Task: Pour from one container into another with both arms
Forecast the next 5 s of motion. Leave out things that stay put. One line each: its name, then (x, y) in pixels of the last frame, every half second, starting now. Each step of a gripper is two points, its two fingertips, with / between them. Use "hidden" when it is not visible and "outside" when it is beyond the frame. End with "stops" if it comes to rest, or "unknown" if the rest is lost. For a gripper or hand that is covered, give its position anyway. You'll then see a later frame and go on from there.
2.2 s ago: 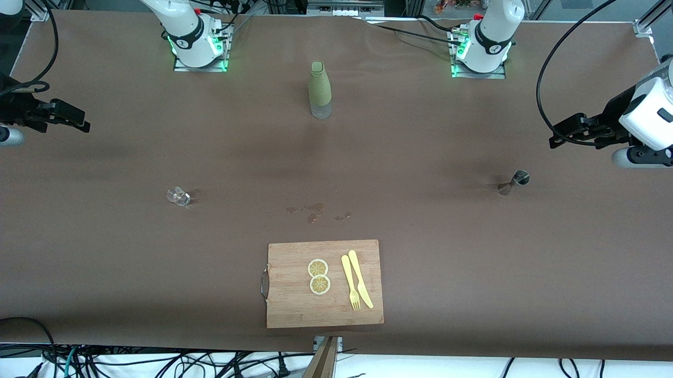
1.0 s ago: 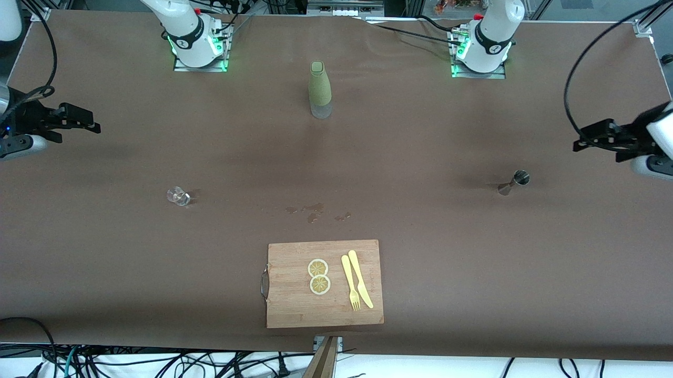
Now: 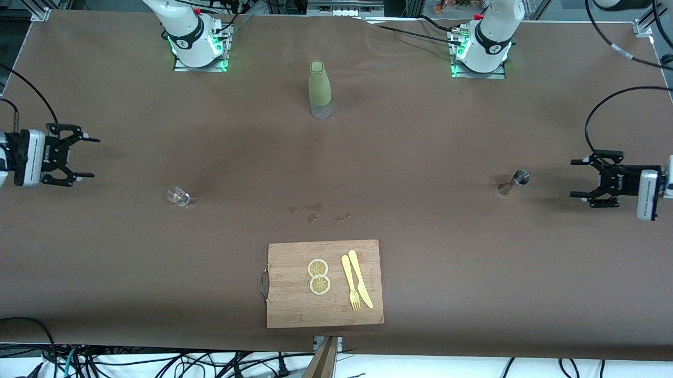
small clear glass: (180, 196) (180, 196) (180, 196) (180, 196) (182, 197) (186, 197) (202, 199) (233, 203) (276, 206) (312, 208) (332, 204)
metal jigger: (514, 182) (514, 182) (514, 182) (514, 182) (514, 182) (514, 182) (514, 181) (503, 187) (453, 197) (397, 198) (366, 197)
robot's left gripper: (571, 163)/(571, 193) (552, 167)/(550, 195) (526, 167)/(526, 194) (517, 168)/(517, 194) (512, 169)/(512, 195) (510, 171)/(510, 193) (507, 179)/(507, 185) (500, 182)/(500, 188) (449, 197)/(448, 204) (388, 198)/(387, 204) (360, 193)/(359, 199)
robot's right gripper: (93, 174)/(98, 142) (131, 209)/(133, 180) (162, 216)/(164, 189) (182, 215)/(183, 189) (196, 205)/(195, 189) (200, 198)/(200, 194) (219, 200)/(219, 197) (255, 202)/(254, 198) (293, 206)/(292, 201) (327, 210)/(327, 206) (347, 209)/(347, 205)

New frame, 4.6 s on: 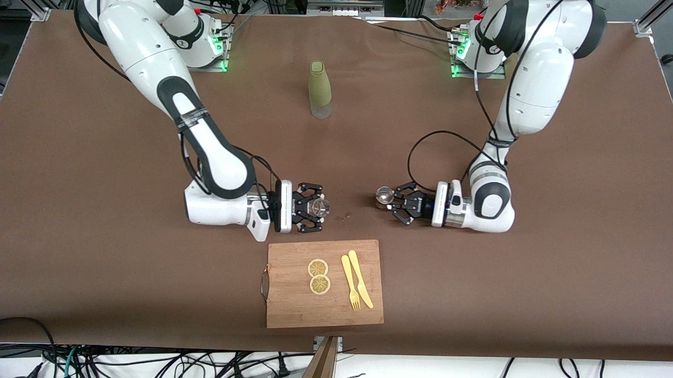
small clear glass: (320, 208) (336, 203) (336, 202) (336, 201) (336, 200) (339, 198) (340, 197) (338, 198) (331, 201) (309, 204) (262, 203)
metal jigger: (384, 197) (360, 196) (355, 198) (350, 200) (348, 201) (348, 201) (347, 201) (347, 201) (347, 201) (358, 202) (408, 198)
robot's left gripper: (379, 195)/(378, 202) (357, 194)/(355, 200) (349, 197)/(348, 203) (346, 197)/(346, 203) (346, 198)/(345, 204) (346, 198)/(345, 204) (345, 197)/(344, 203) (345, 197)/(344, 204) (345, 198)/(344, 204) (350, 202)/(349, 208) (386, 212)/(386, 219)
robot's right gripper: (333, 211)/(333, 207) (347, 208)/(347, 204) (342, 207)/(342, 203) (339, 206)/(338, 202) (335, 207)/(334, 203) (337, 205)/(336, 202) (337, 205)/(336, 202) (337, 206)/(336, 202) (333, 209)/(333, 205) (319, 209)/(319, 205) (261, 215)/(261, 211)

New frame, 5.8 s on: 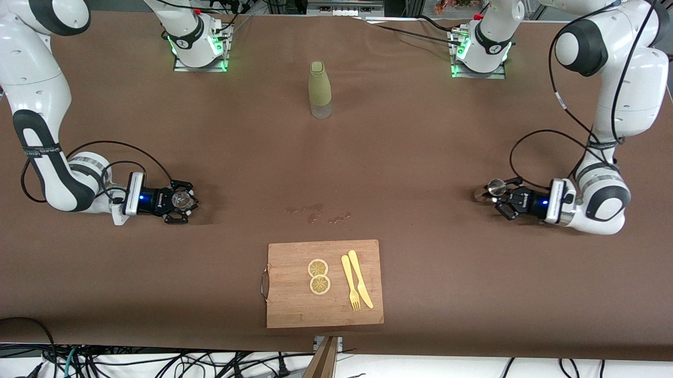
metal jigger: (491, 191) (508, 184) (525, 176) (526, 175) (520, 174) stops
robot's left gripper: (484, 188)/(482, 194) (507, 178)/(506, 183) (518, 176)/(517, 182) (519, 175)/(519, 181) (513, 174)/(512, 180) (517, 175)/(516, 193) (549, 175)/(544, 203) (569, 172)/(564, 198) (550, 159)/(563, 179) (561, 147)/(591, 169) (584, 143)/(628, 155)
robot's right gripper: (202, 205)/(203, 202) (207, 203)/(207, 199) (203, 208)/(205, 193) (176, 198)/(177, 172) (139, 188)/(137, 160) (108, 176)/(109, 147) (85, 152)/(98, 125) (69, 120)/(102, 103) (70, 129)/(109, 126) (49, 127)/(88, 128) (53, 131)/(92, 131)

